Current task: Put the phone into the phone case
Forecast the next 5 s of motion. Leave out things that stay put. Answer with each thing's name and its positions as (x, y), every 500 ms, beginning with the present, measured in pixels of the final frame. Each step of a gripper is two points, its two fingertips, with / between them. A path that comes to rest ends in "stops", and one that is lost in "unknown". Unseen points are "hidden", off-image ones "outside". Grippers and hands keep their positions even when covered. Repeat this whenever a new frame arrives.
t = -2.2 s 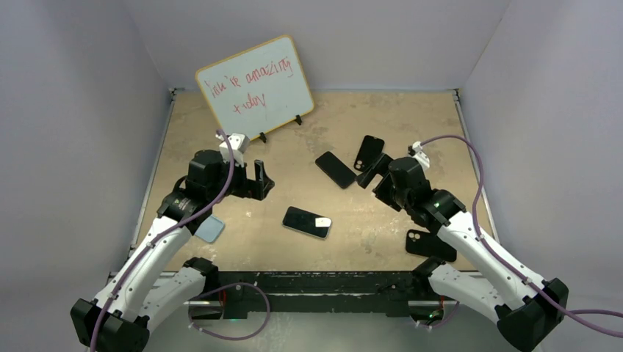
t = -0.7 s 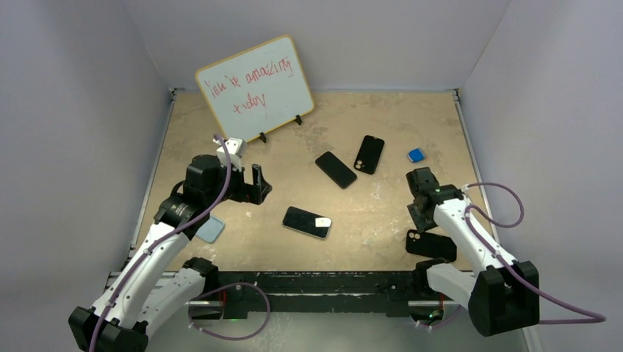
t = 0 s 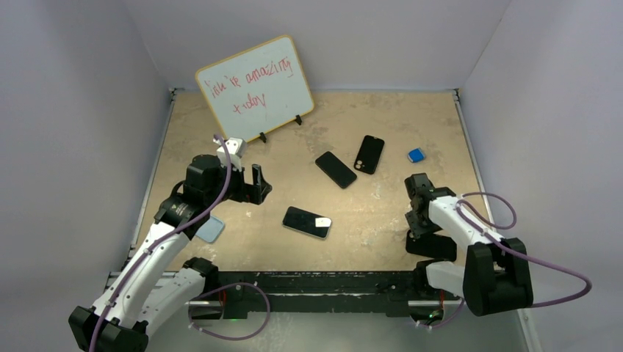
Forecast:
black phone case: (431, 245) (405, 222) (379, 199) (345, 184) (312, 187) stops
robot's left gripper: (244, 179)/(271, 186) (243, 179)/(270, 186) (236, 179)/(264, 184) (227, 180)/(256, 182) (217, 180)/(247, 180) (214, 181)/(246, 180) (217, 181)/(248, 181) (219, 182)/(249, 181) (219, 181)/(249, 181) (218, 181)/(249, 181) (226, 182)/(255, 183)
robot's right gripper: (414, 227)/(417, 235) (417, 227)/(417, 227) (402, 189)/(403, 189) (334, 201)/(334, 201) (312, 201)/(312, 200) (304, 197)/(325, 186) (317, 167)/(341, 156) (329, 173)/(349, 161) (327, 175)/(346, 162) (329, 176)/(346, 165) (330, 177)/(347, 168)

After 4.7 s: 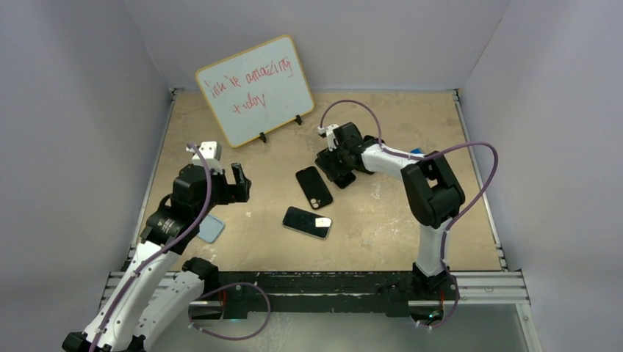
black phone: (336, 169) (341, 174) (345, 175) (326, 180) (317, 185) stops
robot's left gripper: (220, 181)/(250, 181) (231, 184)/(259, 185) (230, 183)/(258, 185) (228, 182)/(256, 183) (227, 181)/(255, 183) (227, 182)/(255, 183) (234, 185)/(261, 185) (269, 190)/(285, 187) (282, 189)/(295, 185) stops
robot's right gripper: (329, 176)/(346, 166) (333, 180)/(351, 173) (335, 181)/(353, 179) (316, 188)/(334, 184) (304, 186)/(323, 182) (305, 190)/(323, 187) (302, 182)/(323, 178) (317, 184)/(334, 181) (323, 203)/(341, 195) (322, 207)/(338, 196) (325, 204)/(332, 199)

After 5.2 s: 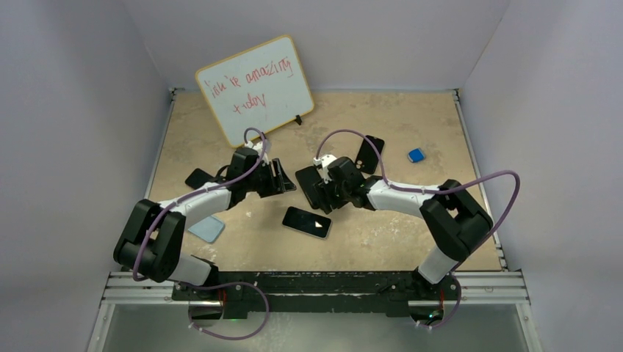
robot's left gripper: (283, 190)/(295, 187) (287, 189)/(296, 187) (293, 189)/(300, 187) (297, 189)/(300, 188) (294, 191)/(299, 189) (294, 190)/(301, 188) (298, 190)/(300, 189) (295, 191)/(298, 190) (296, 192)/(298, 191) (287, 190)/(299, 185) (272, 171)/(290, 169)
robot's right gripper: (321, 205)/(335, 196) (320, 192)/(335, 186) (313, 186)/(329, 184) (307, 182)/(322, 182) (308, 183)/(320, 186) (309, 188)/(321, 190) (308, 187)/(319, 189) (304, 183)/(312, 187) (309, 187)/(311, 188) (308, 187)/(309, 187) (311, 180)/(311, 180)

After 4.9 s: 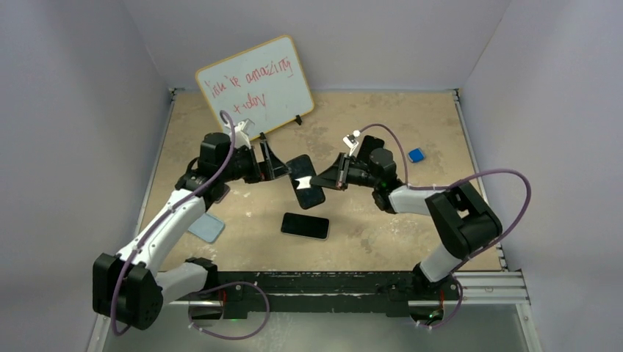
black phone case: (306, 181) (308, 176) (310, 184) (309, 190) (309, 189) (306, 191) (303, 188) (300, 181) (299, 178) (298, 176) (298, 170)
black phone: (306, 181) (308, 176) (310, 184) (309, 190) (309, 189) (306, 191) (303, 188) (300, 181) (299, 178) (298, 176) (298, 170)
robot's left gripper: (272, 172)/(290, 170) (281, 169)/(291, 168) (290, 168)/(291, 168) (287, 170)/(288, 170) (282, 173)/(290, 169) (291, 167)/(292, 166) (291, 166)/(292, 165) (290, 183)/(292, 180) (291, 181)/(292, 180) (288, 185)/(292, 183) (291, 191)/(293, 187)

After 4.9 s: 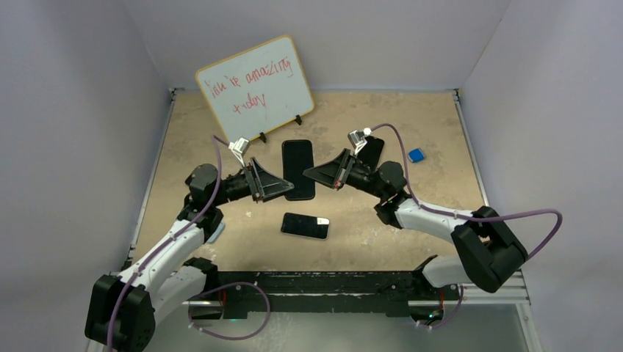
black phone case: (298, 170) (298, 169) (298, 175) (299, 184) (299, 184) (299, 185) (299, 186) (299, 184) (299, 181) (302, 180) (305, 169)
black phone: (298, 170) (298, 169) (298, 175) (299, 184) (299, 184) (299, 185) (299, 186) (299, 184) (299, 181) (302, 180) (305, 169)
robot's left gripper: (291, 188)/(293, 185) (292, 189)/(292, 189) (286, 188)/(291, 185) (284, 169)/(288, 167) (284, 170)/(285, 170) (285, 180)/(290, 178) (290, 179)/(290, 179) (290, 176)/(290, 176) (290, 174)/(290, 174) (290, 172)/(291, 172) (267, 168)/(285, 171)
robot's right gripper: (304, 171)/(304, 171) (304, 170)/(304, 171) (303, 177)/(303, 177) (304, 186)/(305, 186) (303, 190)/(304, 189) (304, 186)/(304, 186) (304, 189)/(305, 189) (309, 198)/(310, 197) (307, 198)/(308, 197) (307, 198)/(307, 198) (310, 185)/(311, 185)

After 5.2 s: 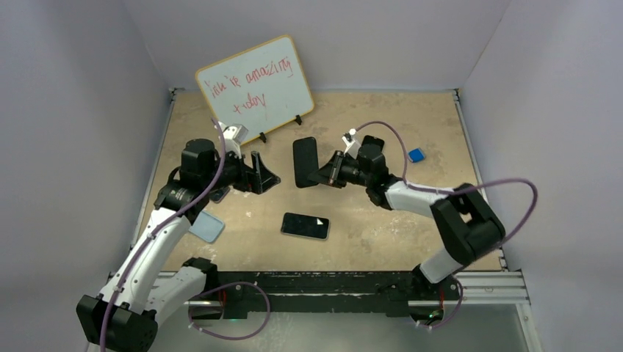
second black phone case: (369, 155) (369, 155) (369, 155) (369, 155) (369, 155) (366, 163) (359, 182) (352, 196) (350, 206) (349, 212) (349, 212)
robot's left gripper: (260, 172)/(279, 178) (254, 179)/(275, 186) (254, 181)/(274, 188) (252, 180)/(273, 187) (250, 181)/(272, 187) (248, 181)/(270, 187) (244, 182)/(268, 187) (246, 185)/(270, 188) (254, 199)/(275, 197) (243, 191)/(266, 190) (262, 228)/(276, 222)
robot's right gripper: (310, 177)/(311, 177) (311, 175)/(312, 175) (315, 170)/(322, 174) (345, 147)/(357, 152) (369, 161)/(379, 165) (377, 163)/(378, 163) (371, 188)/(371, 188) (360, 216)/(362, 216) (335, 209)/(358, 205) (310, 216)/(331, 201) (302, 228)/(320, 215)

